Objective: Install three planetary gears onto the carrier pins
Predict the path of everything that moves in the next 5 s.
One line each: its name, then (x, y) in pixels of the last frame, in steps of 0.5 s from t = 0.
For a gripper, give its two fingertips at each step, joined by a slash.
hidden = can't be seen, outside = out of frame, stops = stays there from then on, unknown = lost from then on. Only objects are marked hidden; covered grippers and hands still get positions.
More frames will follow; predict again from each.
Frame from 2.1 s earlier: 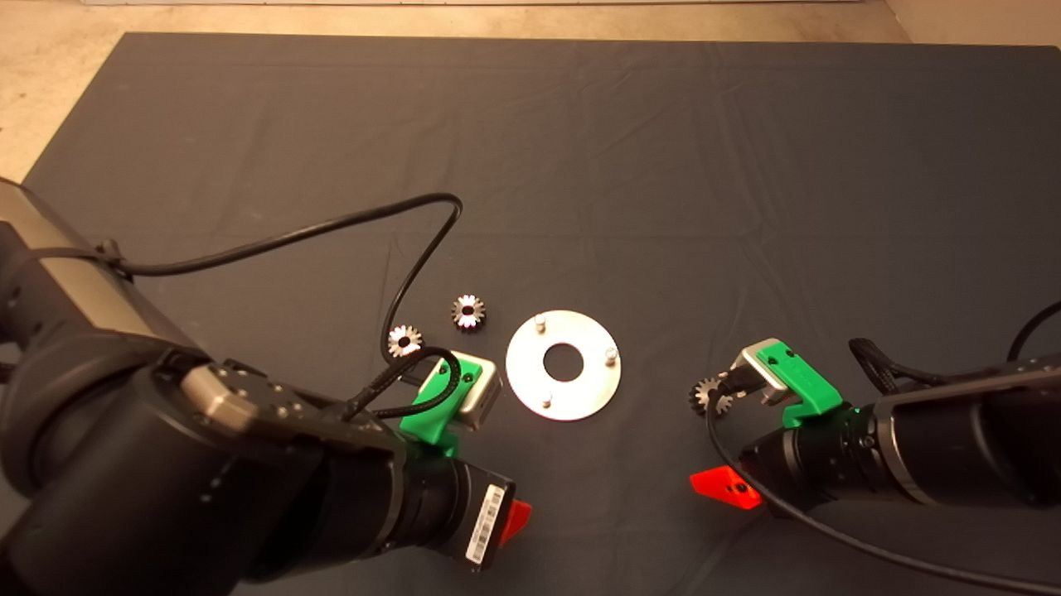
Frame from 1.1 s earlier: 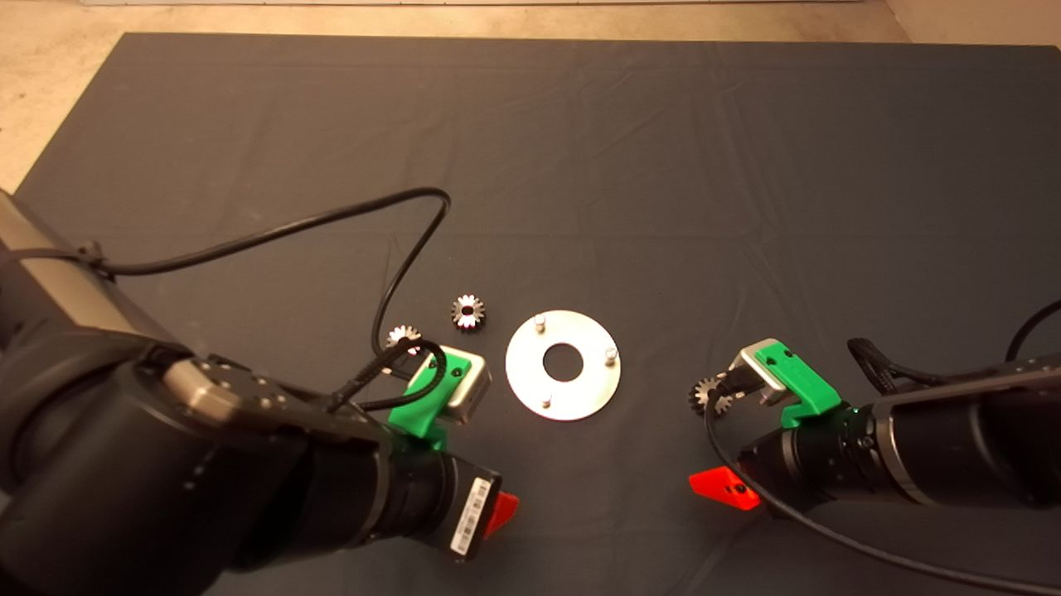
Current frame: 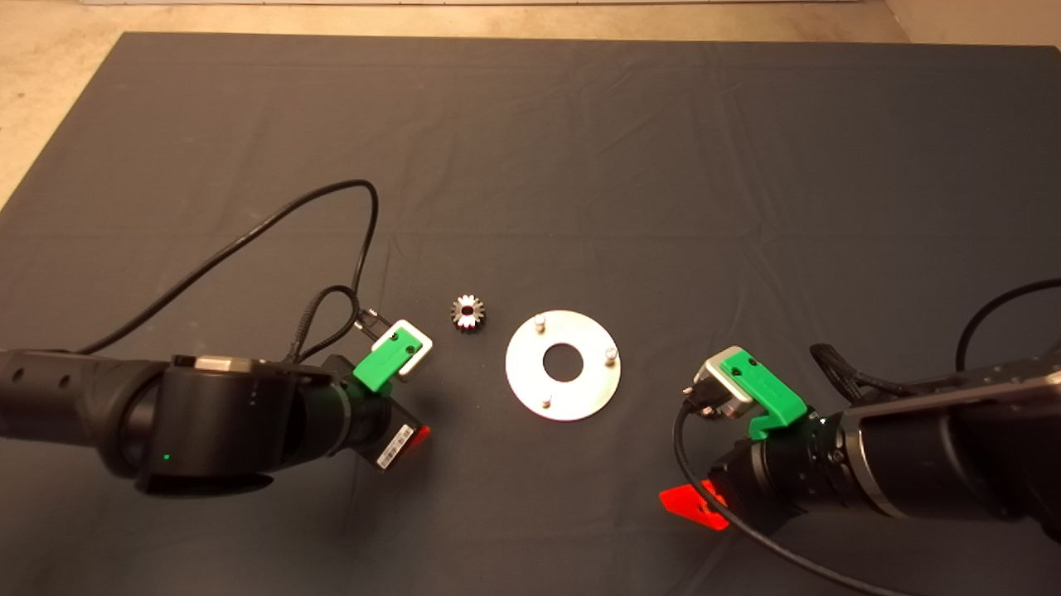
robot's left gripper: (374, 392)/(420, 428) (373, 374)/(415, 414) (367, 335)/(409, 372) (388, 340)/(429, 376) (399, 334)/(437, 366) (405, 334)/(441, 363) (390, 335)/(422, 359) (389, 336)/(420, 360) (386, 335)/(417, 358) (390, 339)/(415, 358) (391, 348)/(413, 363)

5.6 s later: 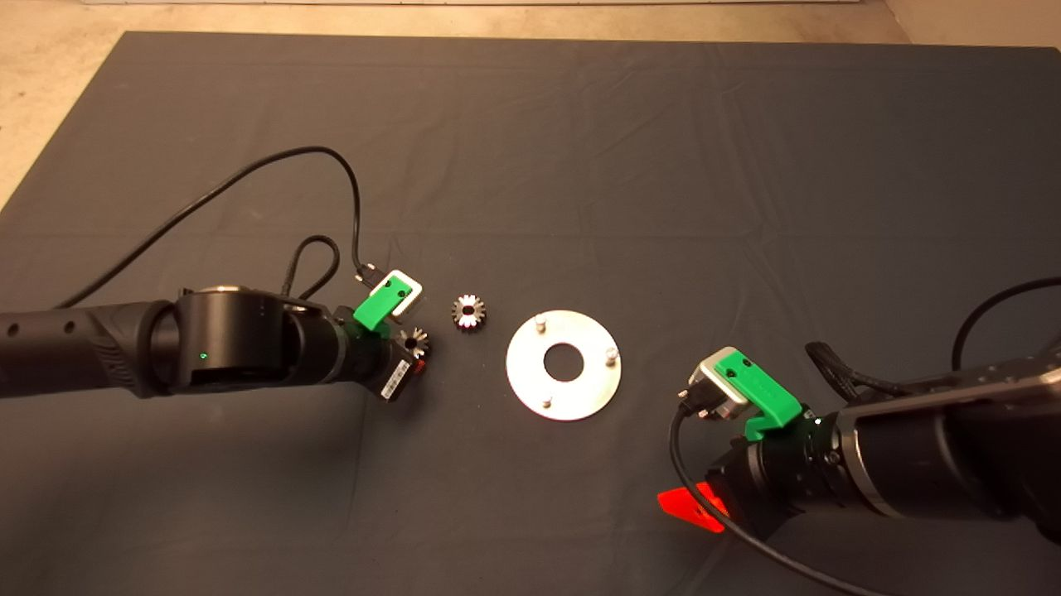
small steel gear: (411, 346) (411, 346) (410, 347) (403, 352) (395, 356) (392, 355) (430, 372) (478, 387) (510, 384) (517, 374) (538, 395)
robot's left gripper: (398, 350)/(415, 362) (399, 351)/(413, 361) (400, 352)/(412, 360) (403, 356)/(415, 365) (386, 360)/(399, 371) (373, 358)/(388, 369) (435, 380)/(449, 394) (467, 393)/(482, 407) (496, 387)/(511, 402) (503, 376)/(517, 389) (520, 394)/(534, 407)
robot's right gripper: (665, 494)/(730, 449) (665, 494)/(730, 449) (665, 494)/(730, 449) (665, 494)/(730, 449) (664, 495)/(729, 449) (664, 493)/(729, 447) (677, 443)/(745, 400) (751, 398)/(824, 365) (795, 389)/(872, 358) (800, 414)/(875, 383) (808, 425)/(883, 395)

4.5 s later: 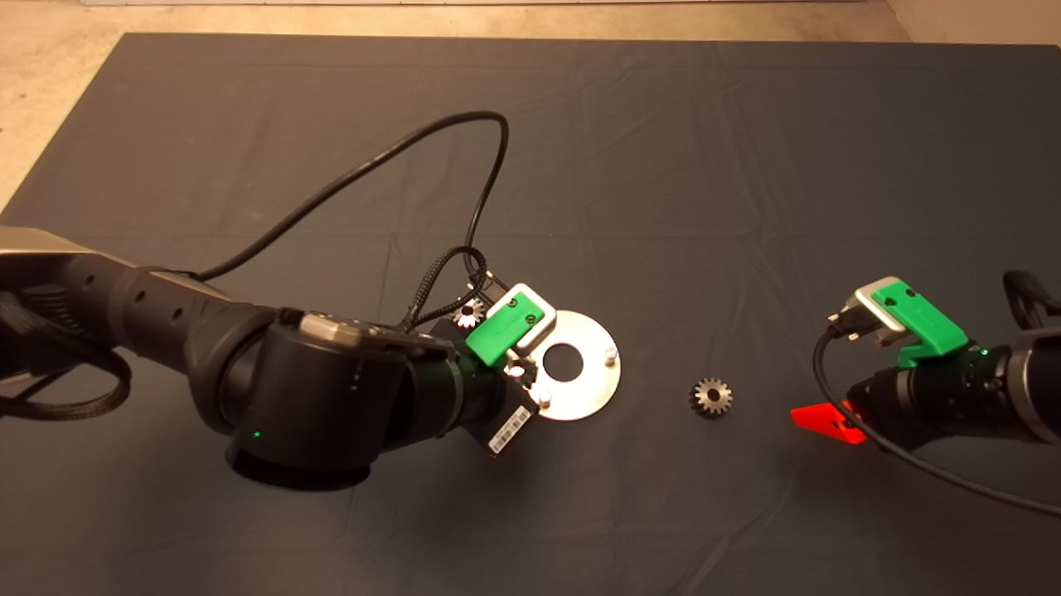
small steel gear: (516, 372) (536, 393) (546, 401) stops
robot's left gripper: (503, 376)/(517, 389) (517, 390)/(531, 404) (532, 408)/(546, 422) (539, 394)/(553, 407) (539, 407)/(553, 419) (536, 399)/(550, 411) stops
robot's right gripper: (800, 410)/(876, 380) (808, 425)/(883, 395) (809, 425)/(884, 395) (811, 425)/(886, 395) (812, 425)/(887, 395) (818, 425)/(893, 395) (831, 426)/(909, 396) stops

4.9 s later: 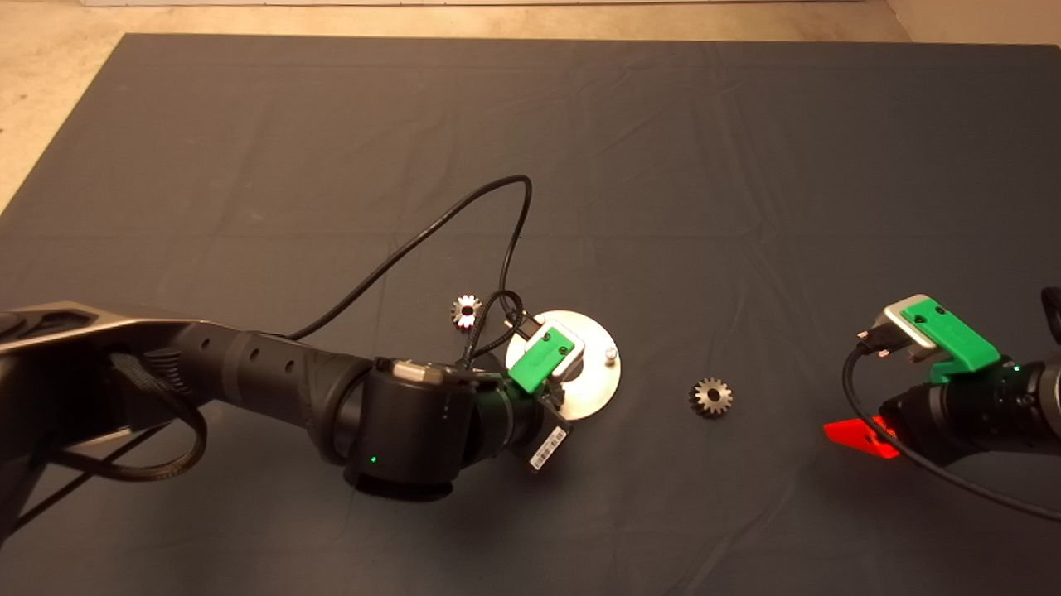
robot's left gripper: (533, 401)/(547, 412) (529, 408)/(542, 420) (531, 408)/(543, 420) (536, 409)/(550, 422) (535, 406)/(554, 425) (536, 403)/(561, 427) (513, 373)/(541, 401) (488, 344)/(519, 378) (459, 321)/(487, 354) (445, 310)/(472, 342) (445, 296)/(473, 325)

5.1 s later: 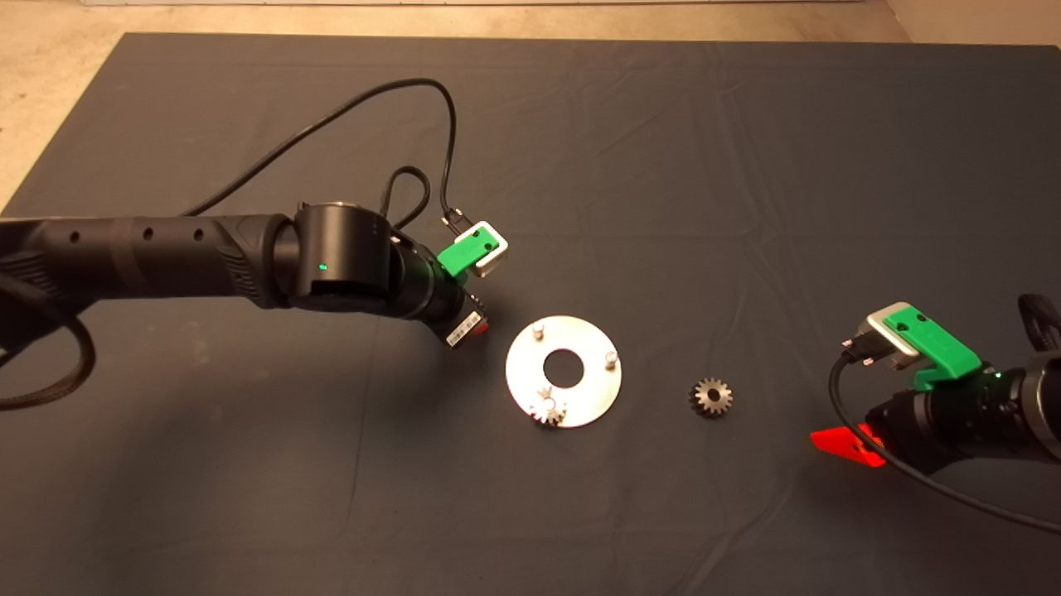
small steel gear: (469, 311) (469, 311) (469, 311) (469, 311) (469, 311) (469, 311) (473, 313) (474, 315) (475, 317) (498, 340) (515, 354)
robot's left gripper: (450, 294)/(479, 323) (454, 291)/(482, 319) (456, 293)/(484, 322) (460, 303)/(488, 331) (459, 306)/(487, 334) (458, 310)/(485, 335) (459, 312)/(479, 330) (461, 316)/(478, 331) (460, 318)/(474, 331) (484, 346)/(496, 361) (511, 357)/(523, 374)

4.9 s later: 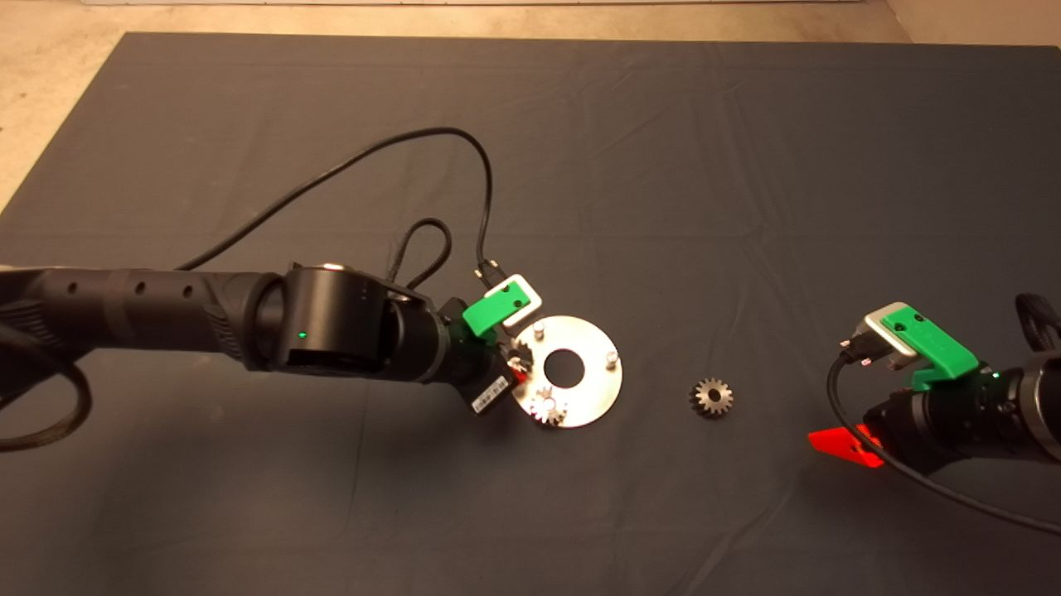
small steel gear: (514, 356) (516, 347) (519, 340) (528, 334) (535, 328) (533, 321) (531, 315) (533, 313) (538, 319) (544, 316) (545, 308)
robot's left gripper: (500, 355)/(512, 371) (509, 346)/(521, 362) (507, 334)/(519, 350) (515, 331)/(527, 346) (518, 321)/(529, 336) (517, 309)/(528, 325) (517, 310)/(529, 325) (519, 311)/(531, 326) (526, 315)/(538, 330) (531, 313)/(543, 327) (535, 307)/(547, 321)

